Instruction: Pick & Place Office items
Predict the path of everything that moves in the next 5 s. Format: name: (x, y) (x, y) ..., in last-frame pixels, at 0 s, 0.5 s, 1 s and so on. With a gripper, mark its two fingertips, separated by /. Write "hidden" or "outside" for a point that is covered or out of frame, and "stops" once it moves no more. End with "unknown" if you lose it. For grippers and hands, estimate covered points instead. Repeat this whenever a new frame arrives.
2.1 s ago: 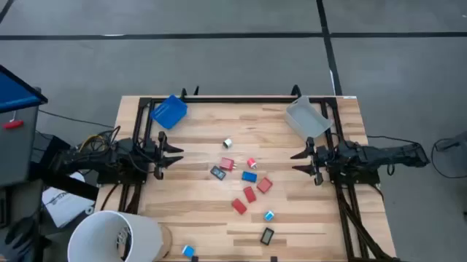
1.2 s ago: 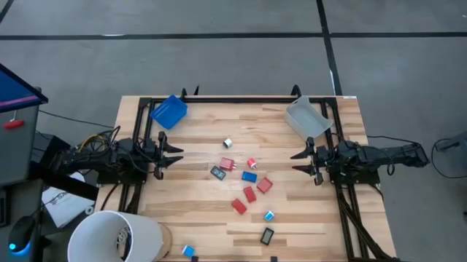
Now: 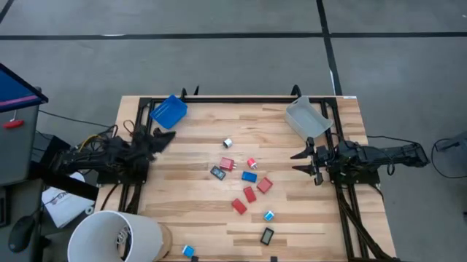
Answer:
robot's left gripper: (176, 131)/(174, 133) (169, 129)/(165, 131) (202, 147)/(198, 149) (239, 151)/(238, 154) (220, 186)/(220, 189) (202, 224)/(202, 227) (191, 248)/(191, 252) (185, 255)/(185, 259) (187, 254)/(186, 259) (184, 259)/outside (196, 252)/(195, 256)
robot's right gripper: (292, 167)/(290, 159) (292, 167)/(290, 159) (292, 166)/(290, 158) (308, 145)/(304, 139) (344, 129)/(336, 123) (359, 129)/(349, 122) (360, 128)/(350, 122) (362, 128)/(353, 121) stops

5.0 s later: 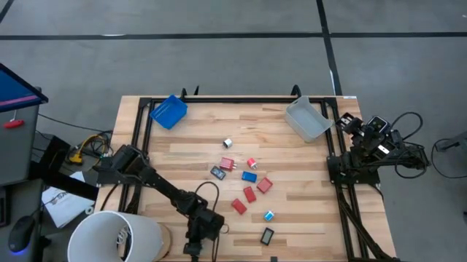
large blue and white charger: hidden hidden (226, 200) (226, 200) (231, 200) hidden hidden hidden (259, 182) (263, 186) (262, 186)
robot's left gripper: (196, 252)/(195, 256) (219, 223)/(219, 227) (228, 214)/(226, 218) (219, 181)/(224, 191) (217, 194)/(228, 200) (221, 201)/(231, 206) (225, 197)/(231, 199) (242, 176)/(246, 180) (256, 188)/(256, 190) (262, 185)/(260, 186) (260, 188)/(256, 189)
robot's right gripper: (365, 127)/(355, 121) (368, 127)/(358, 120) (372, 129)/(362, 121) (370, 129)/(360, 122) (374, 131)/(364, 123) (389, 135)/(378, 126) (392, 138)/(380, 130) (388, 136)/(375, 129) (354, 148)/(343, 141) (317, 166)/(310, 155) (281, 175)/(274, 165)

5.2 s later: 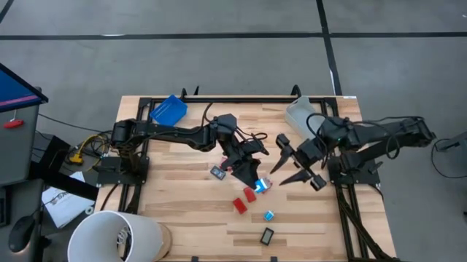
large blue and white charger: (261, 186) (260, 186) (261, 186) (262, 183) (269, 182) (290, 159) (309, 127) (305, 119) (300, 112) stops
robot's left gripper: (259, 189)/(255, 190) (258, 190)/(254, 191) (260, 187)/(256, 188) (260, 187)/(257, 187) (248, 191)/(240, 191) (236, 175)/(233, 179) (230, 162)/(230, 164) (235, 161)/(235, 163) stops
robot's right gripper: (278, 183)/(271, 173) (271, 186)/(262, 172) (267, 190)/(259, 176) (261, 189)/(256, 178) (267, 186)/(262, 177) (291, 177)/(288, 168) (307, 124)/(312, 121) (309, 114)/(315, 113) (300, 111)/(306, 111) stops

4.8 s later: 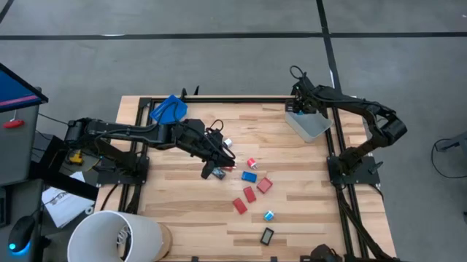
small blue and white charger: (269, 215) (269, 215) (269, 215) (269, 215) (269, 215) (269, 215) (269, 215) hidden (263, 156) hidden hidden
robot's left gripper: (235, 164)/(234, 165) (235, 164)/(235, 165) (235, 161)/(235, 163) (229, 161)/(228, 168) (228, 169)/(227, 181) (224, 176)/(224, 189) (223, 176)/(223, 188) (223, 176)/(223, 188) (213, 171)/(214, 183) (215, 163)/(217, 174) (220, 158)/(222, 169)
robot's right gripper: (296, 109)/(303, 109) (297, 109)/(304, 109) (295, 111)/(302, 110) (291, 168)/(292, 162) (277, 199)/(275, 190) (272, 220)/(267, 211) (272, 221)/(267, 211) (267, 217)/(265, 212) (258, 190)/(257, 185) (288, 125)/(292, 123) (308, 115)/(312, 115)

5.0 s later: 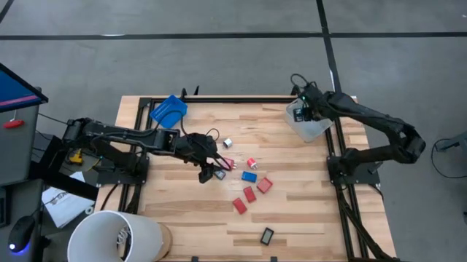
small white charger: (228, 143) (228, 143) (228, 143) (228, 143) (228, 143) (228, 143) hidden hidden hidden hidden (201, 149)
robot's left gripper: (220, 158)/(222, 169) (221, 157)/(223, 168) (221, 158)/(224, 168) (221, 161)/(223, 171) (221, 160)/(223, 171) (216, 157)/(219, 168) (217, 145)/(223, 155) (228, 137)/(236, 146) (226, 140)/(231, 148) (225, 139)/(228, 144) (234, 136)/(235, 137)
robot's right gripper: (308, 115)/(312, 115) (307, 118)/(312, 118) (309, 123)/(313, 123) (307, 121)/(313, 121) (306, 113)/(315, 114) (295, 120)/(302, 119) (282, 134)/(286, 132) (283, 135)/(286, 132) (293, 129)/(295, 127) stops

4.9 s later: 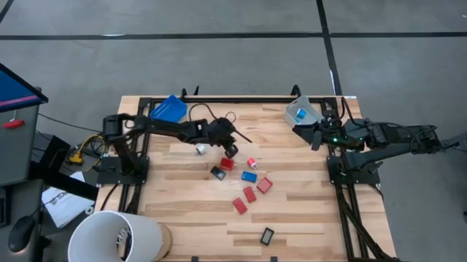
small white charger: (201, 149) (200, 150) (200, 150) (200, 150) (200, 150) hidden (214, 155) (223, 159) (242, 167) (251, 178) (254, 181)
robot's left gripper: (235, 138)/(236, 140) (206, 135)/(212, 142) (194, 145)/(201, 155) (196, 147)/(202, 155) (196, 146)/(202, 154) (199, 150)/(203, 155) (214, 157)/(216, 160) (225, 163)/(224, 165) (250, 174)/(247, 176) (257, 186)/(253, 188) (256, 186)/(252, 187)
robot's right gripper: (293, 129)/(294, 127) (293, 128)/(294, 126) (294, 130)/(295, 127) (294, 132)/(295, 128) (294, 132)/(295, 128) (294, 131)/(295, 128) (294, 134)/(294, 130) (293, 156)/(291, 147) (281, 162)/(279, 148) (278, 185)/(270, 166) (267, 191)/(260, 172)

